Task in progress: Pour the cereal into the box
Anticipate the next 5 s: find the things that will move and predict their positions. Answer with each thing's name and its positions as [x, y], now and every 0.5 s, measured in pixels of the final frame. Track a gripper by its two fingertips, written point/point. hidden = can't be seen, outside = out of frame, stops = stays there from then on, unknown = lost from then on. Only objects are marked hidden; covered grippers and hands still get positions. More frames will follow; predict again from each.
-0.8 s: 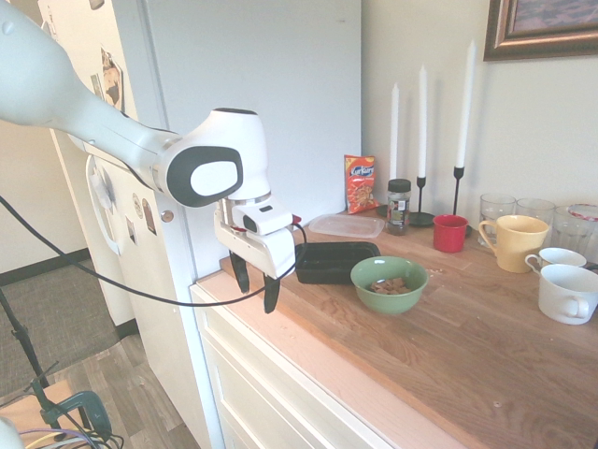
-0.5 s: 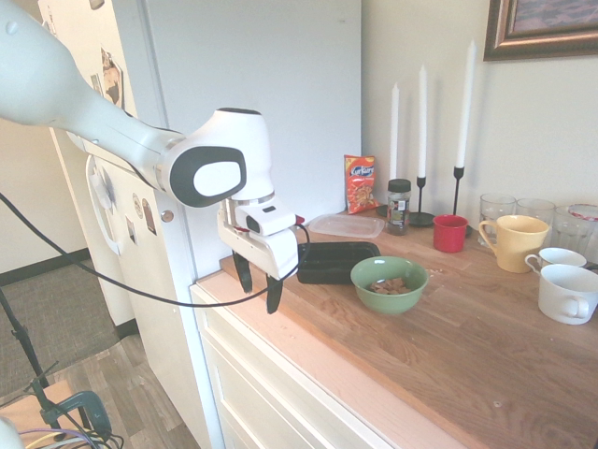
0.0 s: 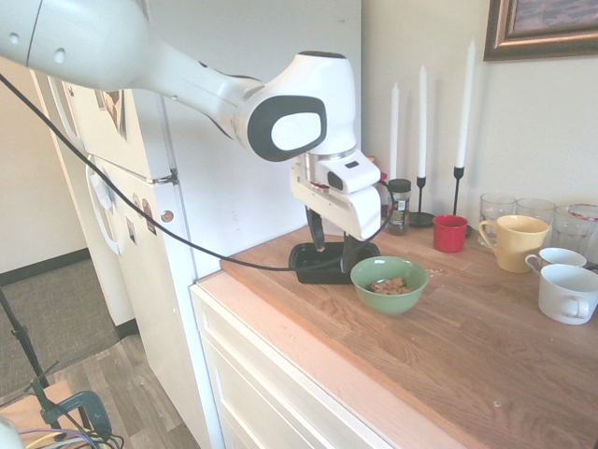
green bowl: [390, 284] [390, 284] [389, 285] [388, 287] [386, 287] [385, 285] [380, 275] [359, 244] [344, 229] stops
robot gripper: [320, 251]/[347, 273] [376, 276]/[406, 300] [389, 298]/[418, 324] [391, 305]/[413, 329] [392, 309]/[405, 324] [394, 308]/[400, 316] [396, 288]/[402, 296] [372, 248]/[380, 254] [358, 224]/[365, 227] [356, 215]/[361, 216] [354, 207]/[358, 207]

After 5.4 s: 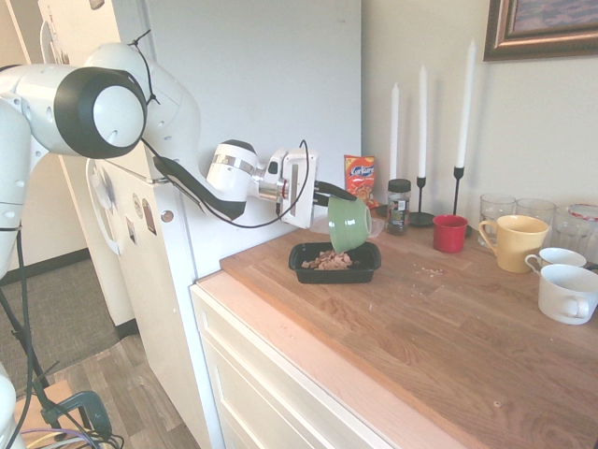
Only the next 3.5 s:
green bowl: [349, 224] [340, 222] [352, 222] [391, 242] [421, 268] [434, 292] [437, 296] [437, 296]
robot gripper: [352, 201]/[356, 199] [349, 207]/[353, 208] [367, 224]/[375, 226] [410, 260]/[415, 266] [437, 291]/[442, 298] [447, 315]/[453, 324] [448, 317]/[455, 329] [449, 311]/[463, 328]

